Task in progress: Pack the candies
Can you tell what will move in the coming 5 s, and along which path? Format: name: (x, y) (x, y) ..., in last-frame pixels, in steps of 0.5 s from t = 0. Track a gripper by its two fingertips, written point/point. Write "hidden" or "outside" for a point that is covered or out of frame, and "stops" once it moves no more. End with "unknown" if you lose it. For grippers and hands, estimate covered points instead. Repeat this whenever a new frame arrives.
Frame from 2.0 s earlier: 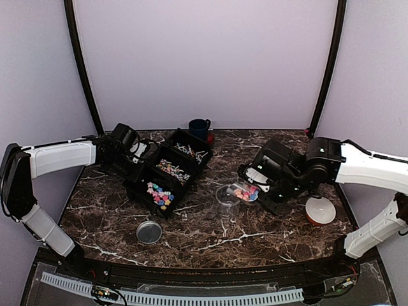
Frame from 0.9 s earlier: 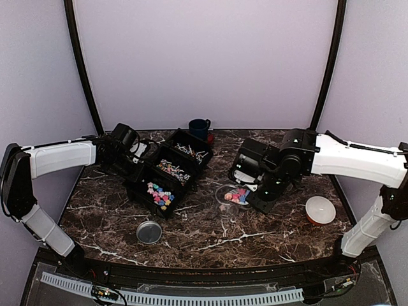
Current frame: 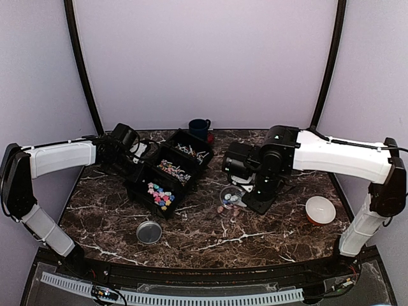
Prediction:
black three-compartment candy bin: (170, 173) (170, 174) (173, 177) (175, 177) stops
metal scoop: (240, 197) (242, 195) (240, 179) (226, 167) (221, 162) (208, 171) (197, 173) (190, 175) (191, 174) stops
robot's left gripper: (141, 176)/(143, 177) (142, 176)/(144, 177) (145, 180)/(147, 180) (148, 182)/(150, 183) (146, 172)/(156, 175) (159, 152)/(169, 155) (172, 163)/(178, 164) (177, 167)/(179, 167) (179, 168)/(180, 168) stops
robot's right gripper: (258, 207)/(260, 205) (258, 204)/(259, 202) (254, 189)/(256, 187) (239, 180)/(241, 178) (233, 173)/(235, 171) (224, 181)/(225, 178) (213, 181)/(214, 179) (206, 182)/(207, 180) (206, 183)/(208, 179) (210, 185)/(215, 174) (206, 182)/(210, 175)

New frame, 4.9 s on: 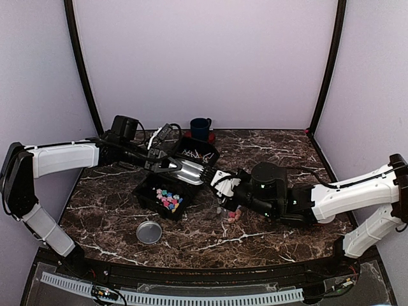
metal scoop: (194, 174) (193, 174) (193, 175) (192, 175) (192, 175) (193, 174) (209, 169) (218, 165) (215, 166) (209, 169) (207, 170)
robot's left gripper: (181, 168)/(181, 168) (181, 168)/(181, 168) (181, 168)/(181, 168) (181, 169)/(181, 169) (180, 169)/(180, 168) (175, 165)/(178, 164) (155, 161)/(167, 162) (142, 170)/(156, 172) (143, 181)/(153, 183) (147, 186)/(149, 186) (151, 187)/(153, 187)
robot's right gripper: (206, 182)/(210, 175) (206, 182)/(209, 174) (207, 183)/(209, 178) (206, 184)/(208, 179) (205, 183)/(206, 180) (208, 182)/(209, 179) (224, 176)/(225, 174) (231, 174)/(232, 172) (226, 170)/(227, 168) (221, 179)/(222, 177) (220, 179)/(221, 177)

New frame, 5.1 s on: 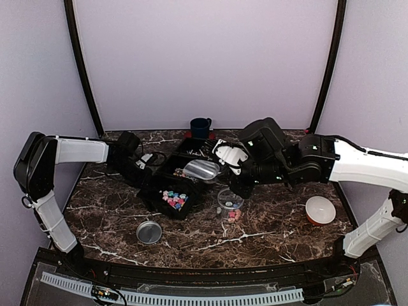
black three-compartment candy bin: (182, 178) (190, 178) (181, 179) (177, 181) (176, 182) (176, 182) (175, 179) (175, 174) (175, 168) stops
metal scoop: (207, 170) (202, 165) (200, 188) (187, 196) (174, 201) (168, 200) (167, 196) (166, 193) (165, 190) (167, 189) (171, 188)
robot's left gripper: (154, 189)/(156, 189) (164, 194)/(165, 193) (155, 190)/(157, 190) (151, 190)/(152, 190) (150, 189)/(152, 190) (149, 189)/(151, 190) (147, 187)/(149, 188) (146, 179)/(148, 179) (147, 176)/(149, 177) (146, 179)/(148, 179) (147, 180)/(148, 180)
robot's right gripper: (219, 177)/(221, 175) (215, 170)/(216, 168) (212, 193)/(213, 190) (201, 196)/(202, 194) (188, 202)/(189, 199) (177, 201)/(177, 199) (173, 203)/(174, 201) (170, 198)/(172, 197) (172, 197)/(173, 196) (177, 196)/(178, 194) (183, 194)/(185, 193)

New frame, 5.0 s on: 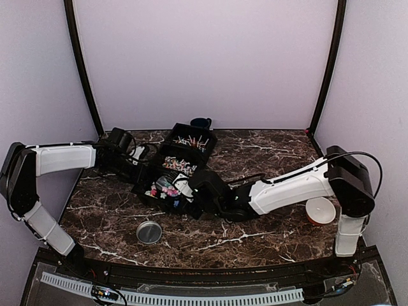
black three-compartment candy bin: (174, 168) (171, 172) (171, 173) (171, 173) (171, 174) (171, 175) (171, 175) (172, 175) (172, 176) stops
metal scoop: (171, 188) (197, 175) (225, 168) (250, 182) (251, 194) (250, 197) (250, 199) (251, 199) (251, 187) (227, 167) (221, 169)
robot's right gripper: (183, 194)/(185, 193) (206, 187)/(207, 185) (236, 177)/(238, 175) (261, 189)/(262, 188) (263, 201)/(264, 199) (262, 204)/(263, 202) (262, 207)/(264, 205) (262, 206)/(264, 204) (261, 193)/(263, 191) (238, 171)/(239, 169) (229, 169)/(230, 167)

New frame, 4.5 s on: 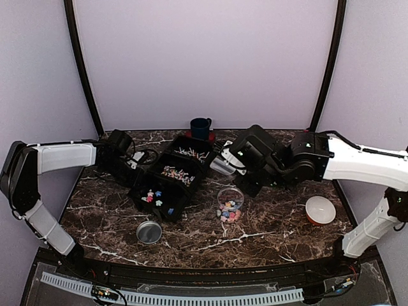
metal scoop: (227, 167) (221, 169) (215, 171) (216, 170) (222, 165) (228, 159) (229, 160) (230, 161) (232, 157) (240, 147) (257, 143)
round metal jar lid: (149, 232) (149, 232) (149, 232) (149, 232) (149, 232) (149, 232) (149, 232) (149, 232) (153, 234) (163, 218) (193, 190)
robot's left gripper: (144, 187)/(146, 187) (145, 188)/(147, 188) (145, 186)/(147, 186) (135, 176)/(147, 179) (130, 183)/(144, 186) (138, 213)/(150, 217) (137, 225)/(147, 228) (139, 226)/(145, 229) (143, 227)/(144, 227) (151, 217)/(152, 218) (186, 177)/(186, 177)
robot's right gripper: (239, 172)/(240, 170) (229, 168)/(230, 166) (225, 175)/(226, 173) (228, 176)/(229, 174) (237, 168)/(238, 166) (240, 167)/(241, 165) (241, 167)/(243, 165) (241, 168)/(243, 166) (242, 165)/(244, 163) (251, 156)/(252, 154) (269, 144)/(271, 143)

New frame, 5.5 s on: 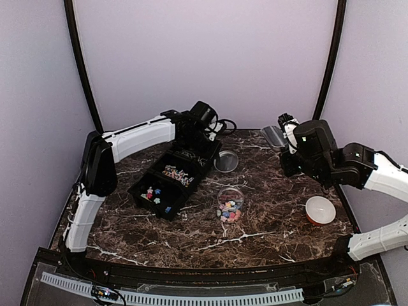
black three-compartment candy bin: (173, 178) (173, 178) (173, 178) (173, 178) (173, 178) (173, 178) (173, 178) (172, 179) (170, 183) (166, 190) (163, 197)
metal scoop: (276, 141) (277, 141) (277, 141) (273, 143) (267, 145) (261, 149) (257, 152) (254, 153) (245, 154) (213, 169) (181, 184)
round metal jar lid: (226, 161) (229, 174) (232, 185) stops
robot's left gripper: (217, 157)/(217, 158) (222, 175)/(222, 175) (222, 178)/(227, 180) (212, 157)/(224, 161) (160, 147)/(177, 153) (150, 159)/(165, 164) (158, 163)/(165, 166) (161, 168)/(163, 169) (158, 175)/(159, 175) (152, 190)/(154, 190) (149, 185)/(151, 186)
robot's right gripper: (283, 149)/(285, 148) (284, 150)/(286, 150) (284, 151)/(286, 150) (283, 151)/(285, 151) (272, 156)/(274, 155) (268, 159)/(270, 158) (265, 161)/(267, 160) (263, 163)/(265, 162) (253, 161)/(255, 160) (216, 171)/(217, 169) (200, 187)/(201, 185)

